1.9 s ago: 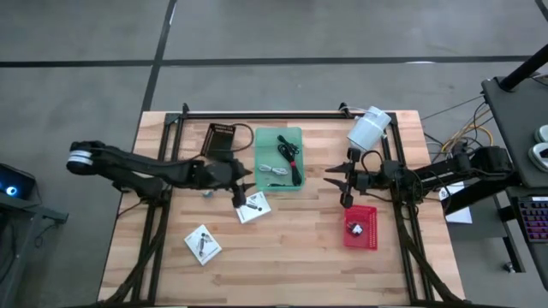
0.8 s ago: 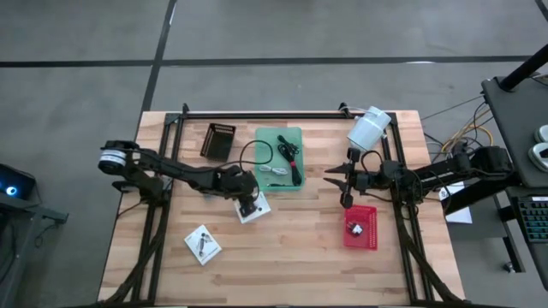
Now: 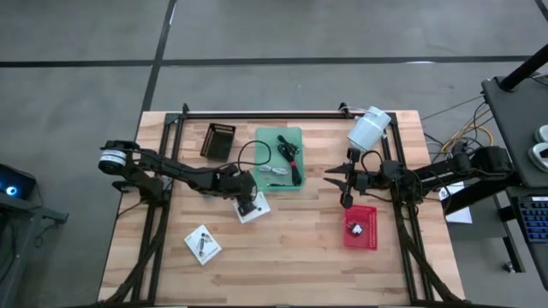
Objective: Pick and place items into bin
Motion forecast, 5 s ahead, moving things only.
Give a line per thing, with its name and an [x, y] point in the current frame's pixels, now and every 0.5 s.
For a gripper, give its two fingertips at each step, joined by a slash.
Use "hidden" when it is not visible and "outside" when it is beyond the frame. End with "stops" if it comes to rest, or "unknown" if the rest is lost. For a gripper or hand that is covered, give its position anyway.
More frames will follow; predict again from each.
white product box: [253, 207] [252, 207] [252, 207] [252, 212] [247, 219] [246, 202] [240, 163] [224, 137] [219, 136] [219, 140] [218, 143]
robot's left gripper: [250, 188]/[254, 197] [253, 190]/[257, 199] [251, 190]/[255, 198] [254, 197]/[256, 204] [253, 211]/[253, 211] [248, 201]/[248, 201] [236, 149]/[236, 149] [215, 125]/[215, 125] [212, 127]/[212, 127] [213, 130]/[213, 130] [212, 128]/[217, 131]

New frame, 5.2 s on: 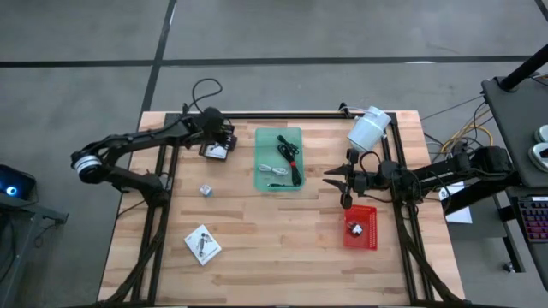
robot's left gripper: [222, 134]/[227, 136] [240, 160]/[244, 163] [210, 183]/[216, 185] [200, 183]/[205, 187] [197, 183]/[206, 192] [197, 185]/[208, 195] [197, 186]/[207, 196] [202, 183]/[211, 193] [202, 184]/[211, 194] [202, 190]/[207, 196] [206, 191]/[209, 196]

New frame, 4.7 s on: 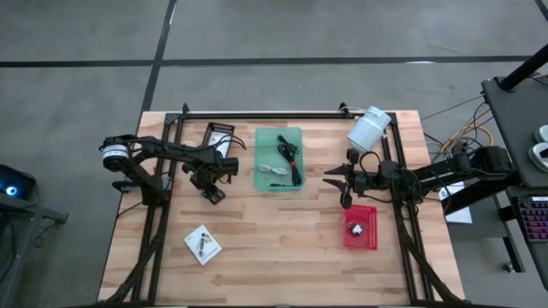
teal and white charger plug: [206, 191] [221, 190] [235, 190] [249, 190] [259, 188] [263, 184] [266, 181] [267, 177] [270, 175] [273, 174] [275, 176]
robot's left gripper: [202, 190]/[206, 195] [212, 190]/[215, 196] [234, 189]/[235, 195] [247, 192]/[248, 197] [259, 190]/[259, 195] [268, 186]/[266, 192] [268, 181]/[267, 187] [270, 177]/[268, 184] [274, 173]/[273, 179] [278, 172]/[277, 179] [280, 178]/[279, 184]
robot's right gripper: [321, 178]/[322, 174] [321, 178]/[322, 174] [321, 178]/[322, 174] [321, 179]/[322, 175] [319, 185]/[320, 175] [293, 181]/[294, 169] [279, 178]/[280, 168] [278, 187]/[279, 176] stops

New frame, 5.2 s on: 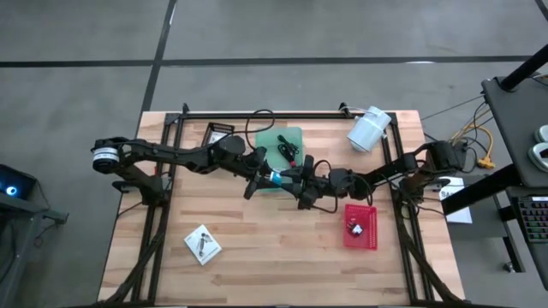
teal and white charger plug: [276, 178] [281, 180] [282, 180] [285, 173] [295, 181] [306, 209] [319, 225] [341, 220] [359, 215] [363, 220] [365, 222]
robot's left gripper: [280, 178]/[279, 184] [287, 180]/[285, 186] [287, 180]/[285, 186] [285, 179]/[282, 189] [268, 177]/[264, 190] [263, 163]/[262, 177] stops
robot's right gripper: [278, 184]/[279, 174] [278, 184]/[279, 174] [278, 182]/[279, 174] [279, 177]/[280, 171] [297, 165]/[300, 159] [300, 208]/[304, 202] [313, 228]/[315, 220] [336, 225]/[338, 219] [356, 218]/[358, 212] [352, 218]/[357, 206] [332, 206]/[336, 193]

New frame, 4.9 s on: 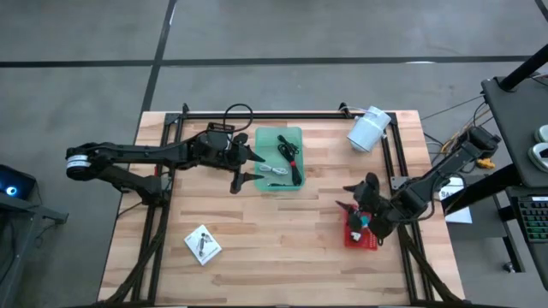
robot's left gripper: [264, 160]/[262, 175] [263, 161]/[262, 174] [246, 178]/[250, 186] [229, 193]/[236, 199] [226, 190]/[231, 201] [223, 192]/[225, 205] [218, 211]/[220, 225] [215, 223]/[212, 237] [214, 227]/[210, 241] stops
robot's right gripper: [337, 201]/[343, 189] [315, 217]/[315, 203] [300, 190]/[300, 177] [299, 161]/[302, 149] stops

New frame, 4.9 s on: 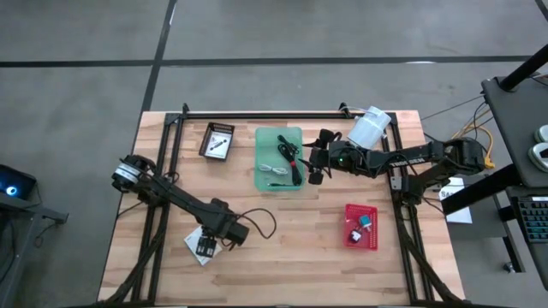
white product box: [203, 245] [202, 245] [202, 245] [203, 246] [208, 247] [217, 242] [229, 217] [230, 179] [222, 148] [217, 140] [219, 142]
robot's left gripper: [213, 228]/[208, 240] [214, 229]/[209, 242] [214, 231]/[209, 244] [215, 232]/[210, 243] [218, 239]/[217, 242] [218, 237]/[218, 238] [227, 210]/[228, 210] [225, 171]/[225, 171] [215, 142]/[215, 142] [207, 130]/[207, 130] [212, 136]/[212, 136]

